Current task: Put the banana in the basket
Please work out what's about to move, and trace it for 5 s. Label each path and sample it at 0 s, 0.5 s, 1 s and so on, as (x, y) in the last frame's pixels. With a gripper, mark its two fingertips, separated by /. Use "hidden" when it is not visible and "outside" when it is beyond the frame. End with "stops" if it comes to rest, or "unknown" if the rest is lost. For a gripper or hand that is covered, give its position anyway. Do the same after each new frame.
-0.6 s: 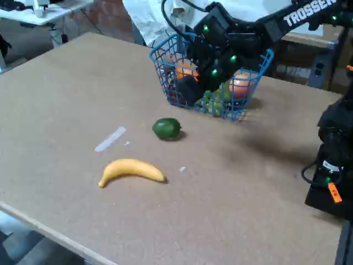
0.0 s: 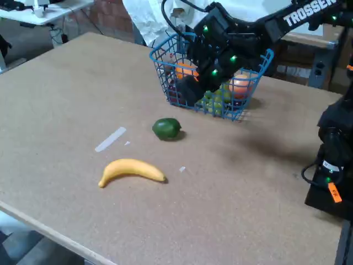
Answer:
yellow banana: (132, 169) (132, 169) (132, 169) (132, 169) (132, 169) (132, 169) (132, 169) (132, 169) (132, 169) (129, 174) (116, 158)
black robot gripper: (190, 106)/(191, 103) (172, 113)/(174, 109) (154, 120)/(156, 116) (131, 150)/(133, 145) (136, 165)/(138, 159) (136, 165)/(140, 154) (135, 165)/(141, 147) (133, 165)/(143, 139) (133, 186)/(143, 159) (133, 182)/(139, 167) (122, 167)/(127, 154)

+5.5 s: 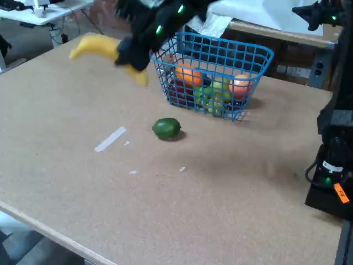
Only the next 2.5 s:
yellow banana: (113, 51) (143, 43) (174, 34) (194, 36) (198, 53) (201, 71)
black robot gripper: (116, 65)/(124, 53) (144, 55)/(153, 44) (172, 44)/(182, 35) (191, 40)/(203, 30) (196, 44)/(213, 33) (202, 48)/(223, 36)

